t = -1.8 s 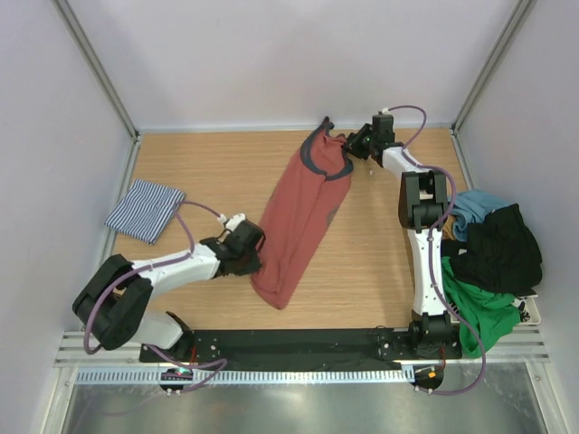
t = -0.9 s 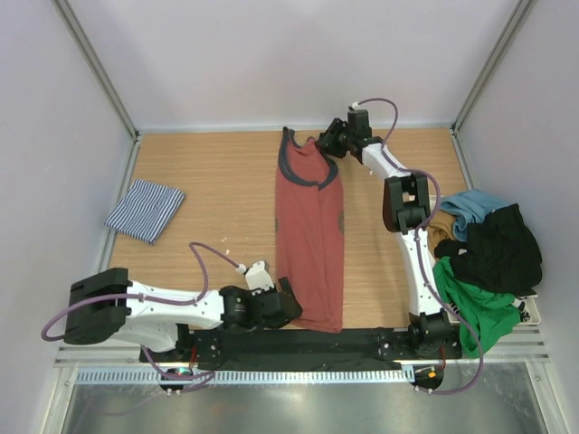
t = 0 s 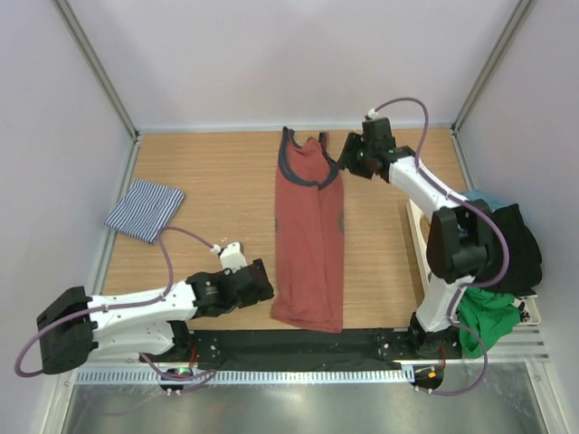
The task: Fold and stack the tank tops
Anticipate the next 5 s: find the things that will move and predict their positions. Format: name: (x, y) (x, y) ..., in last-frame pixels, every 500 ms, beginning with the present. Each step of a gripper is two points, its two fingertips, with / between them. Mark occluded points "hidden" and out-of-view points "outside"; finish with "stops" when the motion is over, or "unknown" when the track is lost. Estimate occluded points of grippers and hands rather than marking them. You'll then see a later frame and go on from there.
red tank top with dark trim: (309, 231) (309, 231) (309, 231) (309, 229) (310, 223) (311, 217) (311, 217) (304, 216) (296, 215) stops
robot's left gripper: (246, 295)/(271, 287) (253, 240)/(275, 232) (270, 218)/(285, 212) (274, 210)/(275, 209) (260, 194)/(265, 192) (270, 226)/(283, 221) (278, 238)/(287, 235) (271, 227)/(271, 227) (254, 239)/(265, 235) (253, 279)/(266, 276) (249, 289)/(262, 286)
robot's right gripper: (338, 166)/(352, 171) (345, 213)/(359, 217) (339, 207)/(351, 209) (340, 203)/(343, 203) (332, 184)/(337, 184) (347, 213)/(357, 215) (350, 248)/(362, 250) (343, 258)/(356, 259) (333, 264)/(345, 264) (318, 281)/(330, 281) (320, 300)/(325, 301)

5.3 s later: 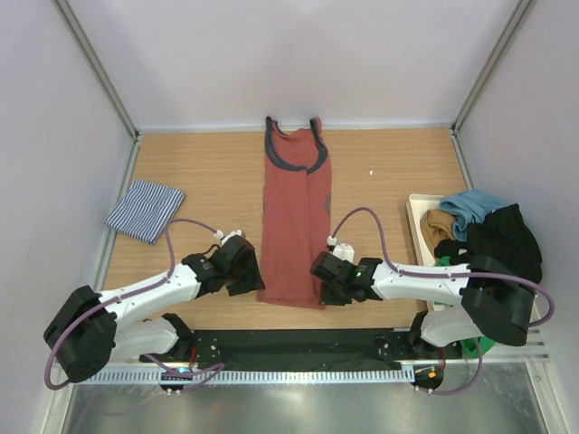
red tank top with dark trim: (296, 215) (297, 216) (298, 220) (299, 224) (299, 222) (299, 210) (298, 199) (297, 194) (297, 189) stops
robot's left gripper: (250, 289)/(264, 286) (261, 297)/(265, 296) (267, 308)/(267, 308) (266, 316)/(267, 316) (268, 311)/(269, 311) (272, 272)/(272, 272) (267, 232)/(267, 232) (271, 209)/(271, 209) (269, 197)/(269, 197) stops
robot's right gripper: (323, 301)/(323, 301) (324, 302)/(324, 302) (335, 306)/(335, 306) (335, 310)/(335, 310) (334, 301)/(334, 301) (333, 267)/(333, 267) (329, 232)/(329, 232) (330, 208)/(330, 208) (330, 195)/(330, 195) (326, 191)/(326, 191) (328, 191)/(328, 191)

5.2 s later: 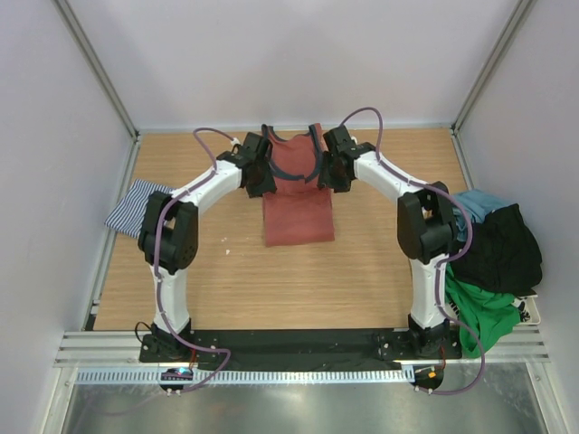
robot's left gripper: (264, 194)/(273, 191) (254, 198)/(273, 192) (272, 220)/(288, 215) (296, 213)/(309, 207) (297, 215)/(311, 209) (293, 215)/(307, 209) (284, 212)/(299, 206) (280, 239)/(291, 232) (270, 242)/(283, 235) (258, 248)/(275, 243) (259, 250)/(274, 245)
robot's right gripper: (322, 188)/(334, 190) (326, 198)/(342, 201) (320, 229)/(338, 232) (313, 231)/(330, 233) (318, 238)/(327, 240) (325, 242)/(336, 245) (324, 234)/(327, 235) (318, 240)/(318, 240) (331, 240)/(331, 241) (336, 243)/(346, 246) (328, 243)/(338, 244)

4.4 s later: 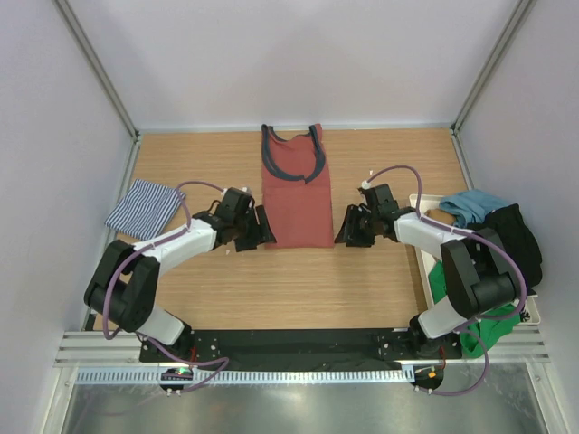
red tank top with dark trim: (297, 189) (297, 189) (297, 189) (296, 194) (293, 216) (293, 242) (291, 243) (289, 238) (290, 232) (290, 229) (290, 227)
robot's left gripper: (258, 246)/(275, 240) (258, 251)/(274, 246) (265, 247)/(274, 244) (273, 243)/(273, 243) (271, 279)/(271, 279) (273, 305)/(273, 305) (275, 304)/(275, 304) (275, 295)/(276, 295) (269, 273)/(269, 273) (268, 255)/(268, 255) (265, 240)/(265, 240)
robot's right gripper: (337, 241)/(346, 244) (329, 243)/(339, 245) (329, 243)/(334, 244) (331, 245)/(331, 245) (335, 273)/(335, 273) (343, 293)/(343, 293) (345, 274)/(345, 274) (341, 255)/(341, 255) (337, 239)/(337, 239) (334, 219)/(334, 219) (329, 205)/(329, 205)

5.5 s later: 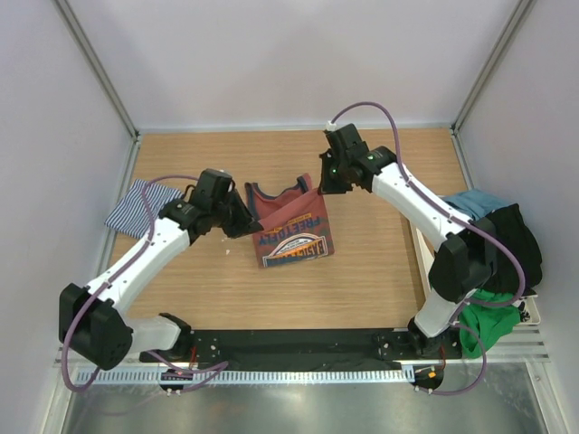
red tank top with dark trim: (289, 225) (289, 222) (289, 219) (288, 213) (286, 206) (284, 203) (284, 203) (286, 206) (288, 209) (289, 210) (289, 217)
robot's left gripper: (261, 228)/(261, 228) (257, 215)/(257, 214) (257, 203)/(257, 203) (253, 195)/(253, 195) (250, 186)/(250, 186) (239, 181)/(253, 165) (244, 211)/(260, 199) (250, 228)/(261, 221) (250, 231)/(261, 224) (252, 229)/(261, 224) (257, 234)/(258, 234)
robot's right gripper: (322, 191)/(322, 191) (317, 181)/(317, 181) (315, 173)/(315, 173) (307, 164)/(307, 164) (304, 162)/(304, 162) (299, 157)/(316, 160) (307, 195)/(322, 198) (318, 217)/(318, 217) (321, 222)/(322, 223) (319, 219)/(329, 221) (320, 227)/(320, 227)

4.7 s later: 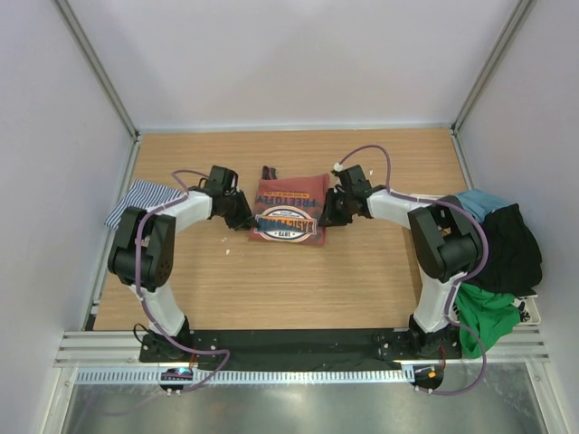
red tank top with dark trim: (289, 210) (289, 223) (289, 231) (289, 231) (289, 231) (288, 232) (287, 232) (288, 224) (292, 223) stops
robot's left gripper: (255, 227)/(258, 225) (257, 252)/(261, 250) (243, 229)/(256, 223) (249, 209)/(259, 204) (256, 204)/(258, 203) (257, 203)/(258, 203) (257, 198)/(257, 198) (259, 188)/(259, 188) (250, 189)/(264, 182) (267, 179)/(273, 176) (272, 192)/(275, 190)
robot's right gripper: (320, 224)/(323, 224) (321, 237)/(322, 237) (317, 217)/(327, 217) (311, 199)/(321, 199) (310, 197)/(313, 197) (309, 200)/(316, 201) (316, 202)/(316, 202) (321, 191)/(321, 191) (323, 193)/(335, 195) (315, 192)/(317, 192) (311, 201)/(311, 201)

